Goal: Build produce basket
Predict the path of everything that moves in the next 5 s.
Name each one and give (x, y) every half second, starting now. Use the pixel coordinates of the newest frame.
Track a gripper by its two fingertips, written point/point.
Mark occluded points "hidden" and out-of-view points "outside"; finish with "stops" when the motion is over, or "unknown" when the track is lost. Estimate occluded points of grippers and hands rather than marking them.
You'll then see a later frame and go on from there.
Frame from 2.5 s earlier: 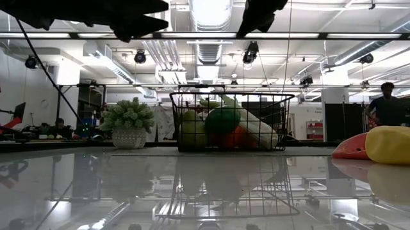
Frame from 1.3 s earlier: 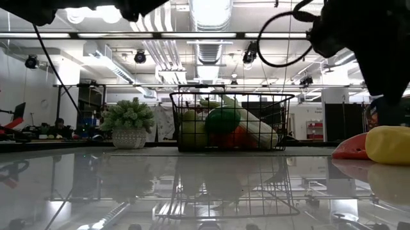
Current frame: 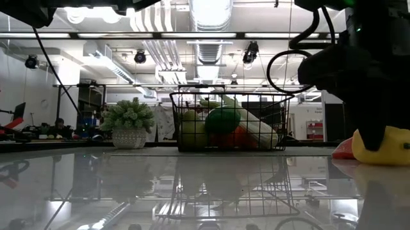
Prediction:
yellow bell pepper: (383, 146) (289, 85) (231, 60) (244, 101) (249, 118) stops
robot's left gripper: outside outside outside outside outside (150, 20)/outside (29, 68)/outside outside outside outside (129, 52)/(102, 40)
robot's right gripper: (379, 148)/(401, 149) (293, 87)/(307, 96) (222, 59)/(231, 58) (235, 87)/(250, 86) (235, 74)/(250, 72) (250, 59)/(258, 58) (253, 55)/(262, 56) (252, 55)/(261, 56) (252, 55)/(260, 56) (254, 58)/(260, 59) (275, 51)/(274, 53)

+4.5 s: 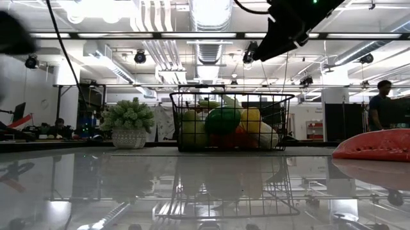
red watermelon slice: (383, 145) (383, 145) (383, 145) (383, 145) (383, 145) (383, 145) (383, 145) (383, 145) (382, 144) (375, 140) (334, 108)
dark round fruit: hidden hidden (189, 73) (198, 105) (195, 114) (195, 116) hidden hidden hidden hidden hidden
robot's left gripper: outside (129, 52)/(102, 40) (199, 72)/(195, 72) (190, 107)/(191, 110) (188, 109)/(189, 115) (186, 105)/(187, 111) (197, 54)/(198, 55) (189, 19)/(186, 13) (186, 15)/(182, 8) (186, 15)/(182, 7) (188, 10)/(185, 3)
robot's right gripper: (254, 58)/(260, 59) (275, 51)/(274, 53) (284, 41)/(281, 46) (281, 37)/(278, 44) (280, 37)/(278, 44) (281, 37)/(280, 46) (345, 91)/(356, 97) (398, 130)/(406, 128) (392, 143)/(396, 142) (388, 138)/(390, 138) (350, 120)/(351, 123)

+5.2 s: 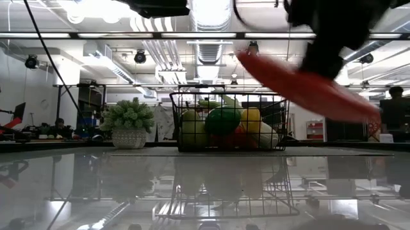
red watermelon slice: (308, 88) (273, 91) (237, 95) (209, 98) (210, 105) (211, 110) stops
robot's left gripper: (187, 10)/(184, 4) outside outside outside outside outside (177, 85)/(166, 90) (181, 102)/(181, 102) (173, 74)/(172, 74) (144, 49)/(144, 49) (115, 39)/(115, 39)
robot's right gripper: (297, 72)/(295, 80) (222, 30)/(226, 34) (219, 65)/(224, 65) (217, 92)/(222, 91) (215, 94)/(224, 92) (226, 70)/(236, 69) (236, 46)/(245, 47) (238, 54)/(247, 55) (240, 55)/(243, 55) (268, 43)/(263, 46) (296, 37)/(291, 41)

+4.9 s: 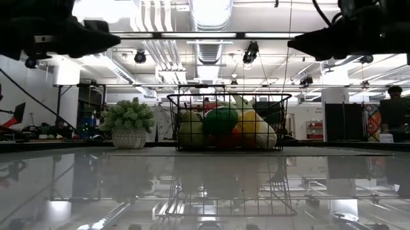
robot's left gripper: (119, 39)/(119, 39) (104, 48)/(104, 48) (99, 48)/(98, 48) (98, 50)/(98, 50) (98, 52)/(98, 52) stops
robot's right gripper: (293, 38)/(287, 42) (308, 40)/(303, 44) (317, 43)/(312, 46) (322, 50)/(316, 54) (319, 64)/(315, 69) stops

